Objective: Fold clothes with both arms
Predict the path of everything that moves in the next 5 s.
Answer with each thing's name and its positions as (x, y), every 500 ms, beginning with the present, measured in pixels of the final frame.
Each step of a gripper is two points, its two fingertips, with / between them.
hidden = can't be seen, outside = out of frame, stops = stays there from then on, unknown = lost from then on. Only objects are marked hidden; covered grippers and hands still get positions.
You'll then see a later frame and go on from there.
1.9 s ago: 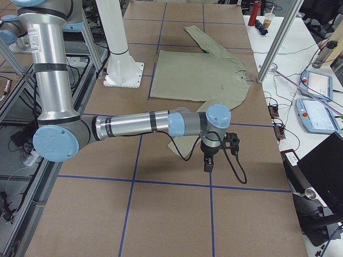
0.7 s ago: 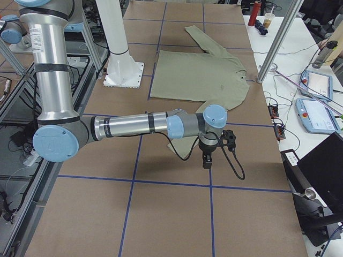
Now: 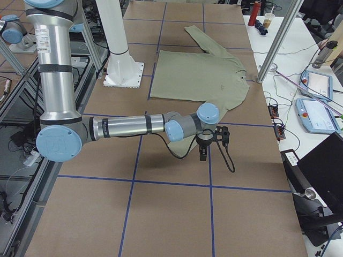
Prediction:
robot's right gripper: (202, 143)/(202, 159) (198, 135)/(195, 150) (194, 140)/(191, 154) (192, 144)/(189, 158) (192, 145)/(188, 159) (190, 147)/(186, 160) (188, 149)/(184, 161) (187, 150)/(184, 161) (186, 151)/(184, 161) (185, 154)/(184, 160) (184, 157)/(184, 157)

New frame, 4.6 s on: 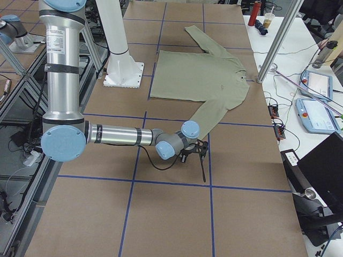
olive green long-sleeve shirt: (202, 81) (202, 81) (202, 81) (202, 79) (201, 77) (201, 76) stops
robot's right gripper: (185, 155)/(184, 160) (184, 156)/(184, 156) (189, 140)/(188, 140) (199, 106)/(199, 106) (206, 68)/(206, 69) (203, 50)/(203, 51) (199, 46)/(199, 46) (200, 45)/(200, 45) (202, 44)/(202, 45) (205, 38)/(202, 46) (209, 42)/(204, 52)

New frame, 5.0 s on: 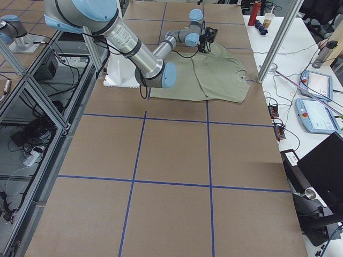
robot's left gripper: (201, 4)/(198, 6) (199, 16)/(199, 19) (197, 23)/(196, 26) (195, 25)/(194, 28) (194, 25)/(194, 28) (194, 25)/(194, 28) stops
robot's right gripper: (209, 43)/(204, 52) (215, 58)/(209, 69) (217, 72)/(212, 85) stops

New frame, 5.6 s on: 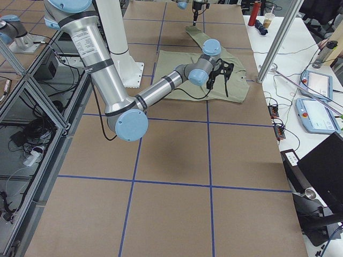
robot's left gripper: (194, 27)/(194, 27) (200, 32)/(200, 32) (206, 47)/(206, 47) (203, 72)/(203, 72) (199, 84)/(199, 84) (198, 81)/(201, 82) (199, 64)/(200, 65) (199, 51)/(198, 53) stops
robot's right gripper: (216, 76)/(211, 88) (217, 87)/(213, 100) (216, 96)/(212, 110) (215, 98)/(211, 113) (215, 100)/(210, 114) (215, 99)/(210, 114) (206, 90)/(199, 103) (183, 83)/(175, 94) (165, 82)/(156, 91) (158, 87)/(149, 95) (156, 89)/(149, 95)

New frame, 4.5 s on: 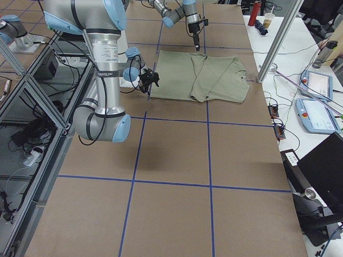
robot's left gripper: (199, 50)/(198, 52) (199, 50)/(198, 52) (198, 50)/(198, 52) (198, 50)/(198, 52) (198, 50)/(198, 52) (199, 50)/(198, 52) (198, 49)/(198, 51) (191, 45)/(191, 47) (175, 47)/(176, 50) (169, 49)/(170, 52) (164, 50)/(165, 55)
robot's right gripper: (158, 87)/(150, 95) (156, 89)/(149, 95) (157, 91)/(151, 97) (157, 91)/(151, 97) (156, 91)/(150, 97) (154, 93)/(152, 96) (153, 95)/(153, 95) stops

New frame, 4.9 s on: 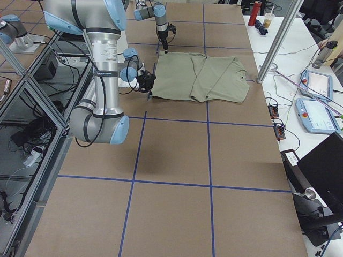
olive green long-sleeve shirt: (199, 77) (199, 77) (199, 77) (199, 77) (199, 77) (198, 77) (197, 77) (196, 77) (201, 77) (207, 77) (212, 78)
robot's left gripper: (165, 50)/(166, 54) (163, 51)/(164, 55) (160, 51)/(162, 55) (160, 52)/(161, 54) (159, 52)/(159, 52) (153, 49)/(153, 49) (151, 46)/(151, 46) (162, 43)/(162, 43) (182, 42)/(182, 42) (197, 42)/(197, 42) (211, 45)/(211, 45)
robot's right gripper: (151, 95)/(151, 95) (151, 95)/(151, 95) (151, 95)/(151, 95) (151, 95)/(151, 95) (151, 95)/(151, 95) (148, 94)/(148, 94) (146, 94)/(146, 95) (155, 89)/(155, 89) (177, 86)/(177, 86) (199, 88)/(199, 88) (215, 92)/(215, 92)

